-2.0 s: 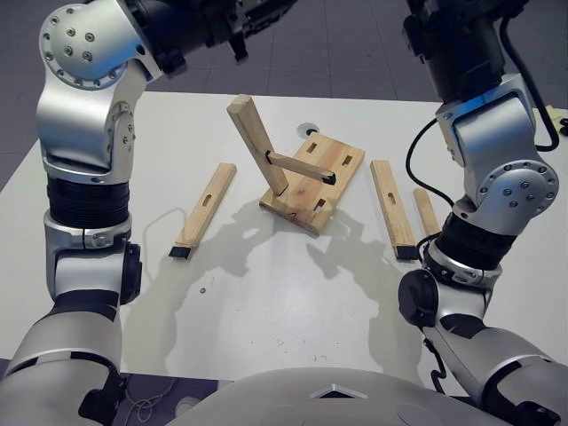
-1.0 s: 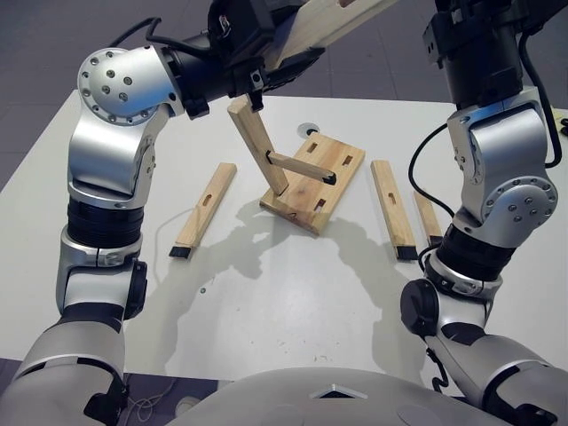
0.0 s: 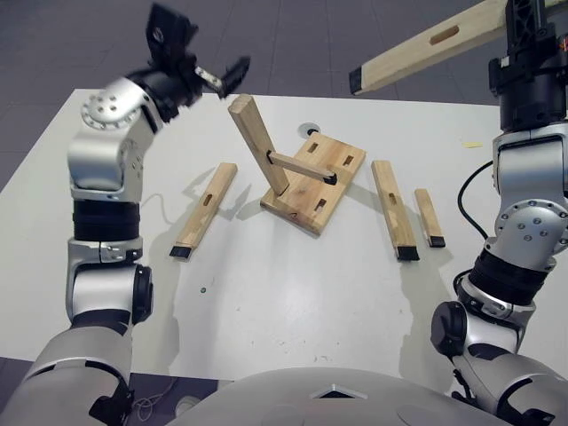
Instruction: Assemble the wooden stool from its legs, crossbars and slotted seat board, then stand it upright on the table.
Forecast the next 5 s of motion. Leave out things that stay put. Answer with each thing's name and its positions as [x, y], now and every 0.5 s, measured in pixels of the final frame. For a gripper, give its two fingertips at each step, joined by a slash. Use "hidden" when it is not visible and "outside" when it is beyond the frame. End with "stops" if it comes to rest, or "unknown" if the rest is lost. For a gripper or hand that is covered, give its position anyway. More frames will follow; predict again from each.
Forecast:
slotted wooden seat board: [312, 184] [320, 193] [324, 198] [321, 199] [315, 195] [311, 184] [307, 184] stops
wooden stool leg: [259, 145] [321, 179] [359, 199] [349, 199] [322, 194] [294, 182] [289, 178] [288, 177] [286, 174] stops
short wooden crossbar: [301, 168] [355, 171] [387, 173] [380, 174] [359, 175] [340, 173] [335, 173] [335, 173] [333, 171] stops
wooden stool leg: [446, 37] [460, 62] [462, 95] [435, 132] [403, 146] [390, 148] [387, 149] [385, 149] [382, 148] [380, 148] [376, 147]
left gripper: [197, 27]/[248, 58] [235, 61]/[280, 100] [301, 104]/[334, 160] [358, 141]/[381, 212] [337, 141]/[359, 202] [312, 135]/[334, 185] [296, 129]/[323, 176] [288, 128]/[313, 171] [287, 135]/[304, 164] [290, 135]/[304, 159] [290, 133]/[305, 156]
right gripper: [517, 0]/[539, 0] [507, 18]/[530, 23] [488, 51]/[511, 59] [445, 96]/[468, 100] [405, 113]/[430, 115] [393, 115]/[419, 118] [392, 115]/[417, 118] [391, 115]/[416, 118] [385, 114]/[410, 117] [383, 116]/[408, 118] [380, 115]/[404, 117]

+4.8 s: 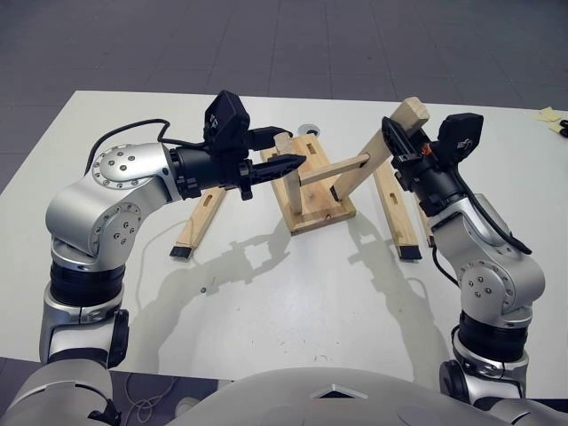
slotted wooden seat board: [307, 181] [302, 181] [301, 182] [312, 179] [319, 179] [320, 179] [320, 179] [316, 177] [318, 175] [321, 173] [325, 172]
wooden stool leg: [289, 172] [286, 170] [285, 170] [301, 168] [315, 167] [317, 167] [317, 167] [300, 163] [296, 160] [297, 156] [297, 152]
short wooden crossbar: [334, 170] [328, 166] [327, 166] [342, 162] [354, 162] [357, 162] [357, 162] [343, 164] stops
wooden stool leg: [380, 149] [370, 145] [367, 144] [384, 140] [397, 139] [399, 139] [399, 139] [389, 146] stops
left gripper: [292, 134]/[306, 158] [288, 130]/[302, 153] [286, 130]/[301, 152] [283, 85]/[311, 120] [302, 15]/[350, 49] [315, 45]/[357, 87] [324, 100]/[354, 155] [315, 76]/[353, 126] [300, 30]/[351, 69] [288, 8]/[346, 32] [279, 2]/[340, 9]
right gripper: [384, 117]/[409, 119] [373, 111]/[397, 113] [369, 111]/[393, 112] [392, 72]/[421, 76] [470, 12]/[519, 13] [474, 0]/[528, 0] [457, 0]/[510, 0] [436, 12]/[485, 17] [408, 13]/[454, 22] outside outside

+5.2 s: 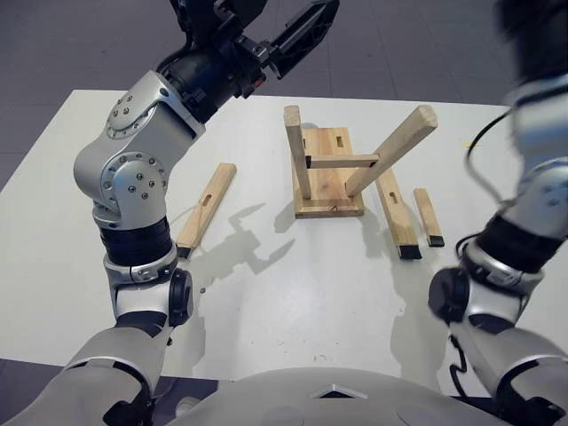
slotted wooden seat board: [327, 171] [318, 171] [310, 170] [309, 171] [310, 170] [308, 170] [308, 170] [307, 170] [307, 173] [306, 176] [305, 179]
wooden stool leg: [297, 151] [284, 147] [270, 143] [267, 143] [268, 142] [267, 142] [266, 142] [265, 143] [265, 147] [265, 150] [265, 154]
short wooden crossbar: [343, 162] [329, 160] [314, 159] [312, 158] [313, 158] [312, 158] [311, 158] [310, 159] [309, 163] [309, 166] [307, 169]
wooden stool leg: [391, 150] [377, 151] [363, 153] [360, 154] [361, 153] [361, 153] [359, 153] [359, 153] [359, 155] stops
left gripper: [275, 0]/[337, 0] [249, 0]/[311, 0] [223, 0]/[285, 0] [256, 19]/[309, 36] [255, 13]/[311, 24] [227, 34]/[287, 35] [212, 92]/[270, 94] [206, 131]/[262, 137] [234, 101]/[289, 116] [261, 71]/[316, 94] [287, 54]/[342, 83]
right gripper: outside outside [412, 75]/[450, 98] [402, 105]/[440, 123] [394, 129]/[436, 143] [389, 135]/[434, 148] [382, 142]/[431, 153] [374, 141]/[426, 150] [368, 108]/[419, 119] [362, 74]/[411, 89] [360, 54]/[404, 71]

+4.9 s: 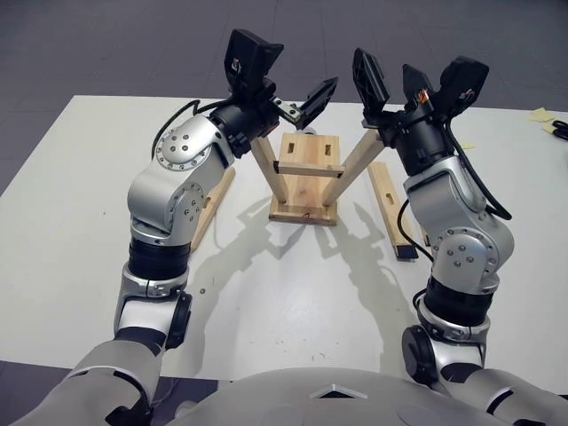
slotted wooden seat board: [306, 178] [304, 178] [291, 182] [268, 194] [264, 197] [266, 195] [281, 190] [306, 185] [309, 185] [310, 185] [304, 185]
wooden stool leg: [264, 154] [264, 153] [241, 160] [200, 174] [188, 169] [192, 163] [217, 149] [256, 134] [257, 123] [257, 112] [260, 105]
short wooden crossbar: [309, 170] [305, 167] [270, 160] [212, 151] [210, 149] [215, 145] [241, 132] [281, 116] [288, 113] [292, 110] [296, 108]
wooden stool leg: [359, 160] [354, 158] [296, 142] [210, 118] [217, 114] [223, 110] [256, 101] [306, 91] [315, 92] [324, 93] [332, 95]
wooden stool leg: [202, 212] hidden [195, 207] [181, 203] stops
left gripper: [283, 46]/[338, 77] [236, 41]/[297, 56] [111, 8]/[186, 5] [52, 37]/[126, 32] [102, 84]/[155, 84] [185, 112]/[221, 124] [201, 98]/[245, 120] [256, 76]/[300, 97] [180, 45]/[233, 53] [101, 23]/[165, 20] [107, 71]/[170, 72]
right gripper: [358, 48]/[405, 64] [398, 70]/[447, 90] [378, 147]/[427, 143] [297, 217]/[328, 187] [336, 161]/[380, 147] [346, 156]/[390, 145] [329, 167]/[371, 152] [311, 193]/[348, 173] [343, 186]/[383, 173] [366, 180]/[408, 166] [348, 194]/[385, 166]

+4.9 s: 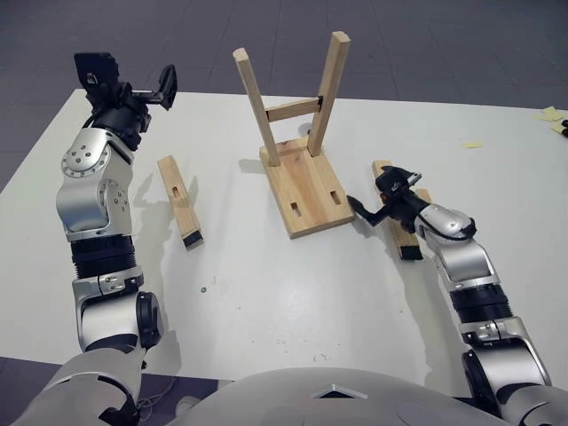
wooden stool leg: [257, 107] [271, 94] stops
short wooden crossbar: [294, 109] [307, 106] stops
wooden stool leg: [328, 94] [346, 99] stops
short wooden crossbar: [429, 217] [429, 217] [429, 217] [429, 217] [429, 217] [430, 217] [433, 215] [436, 214] [421, 193] [380, 141] [339, 90]
left gripper: [108, 64]/[171, 65] [102, 98]/[164, 102] [118, 160]/[175, 163] [101, 147]/[160, 147] [74, 116]/[138, 110] [65, 102]/[130, 93] [81, 114]/[143, 104] [97, 126]/[156, 116] [137, 116]/[194, 107] [214, 73]/[269, 69] [291, 31]/[344, 32]
right gripper: [347, 196]/[383, 168] [350, 185]/[391, 159] [399, 162]/[446, 160] [404, 169]/[451, 169] [396, 184]/[442, 180] [397, 195]/[438, 190] [409, 200]/[441, 196] [421, 204]/[443, 201] [412, 189]/[429, 185] [371, 144]/[390, 134] [330, 99]/[350, 84]

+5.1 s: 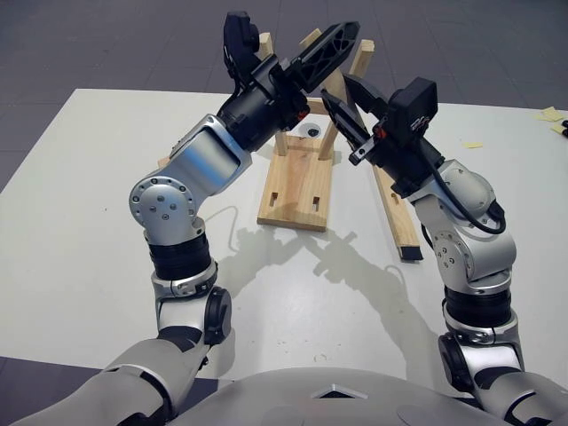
wooden stool leg: [180, 201] [180, 201] [180, 201] [180, 201] [180, 201] [181, 200] [199, 196] [225, 193] stops
short wooden crossbar: [331, 80] [330, 78] [280, 63] [188, 125] [142, 120] [144, 141] [176, 148] [216, 129] [211, 127] [217, 148] [217, 157]
left gripper: [306, 22]/[359, 24] [308, 30]/[342, 30] [256, 18]/[275, 18] [159, 97]/[172, 92] [110, 92]/[122, 88] [117, 116]/[129, 112] [155, 122]/[166, 119] [196, 102]/[210, 98] [191, 99]/[205, 95] [200, 121]/[215, 119] [200, 131]/[214, 129]
right gripper: [322, 91]/[343, 74] [321, 93]/[341, 78] [328, 96]/[352, 79] [358, 111]/[407, 97] [369, 132]/[426, 129] [370, 131]/[428, 125] [370, 129]/[427, 122] [367, 128]/[423, 119] stops

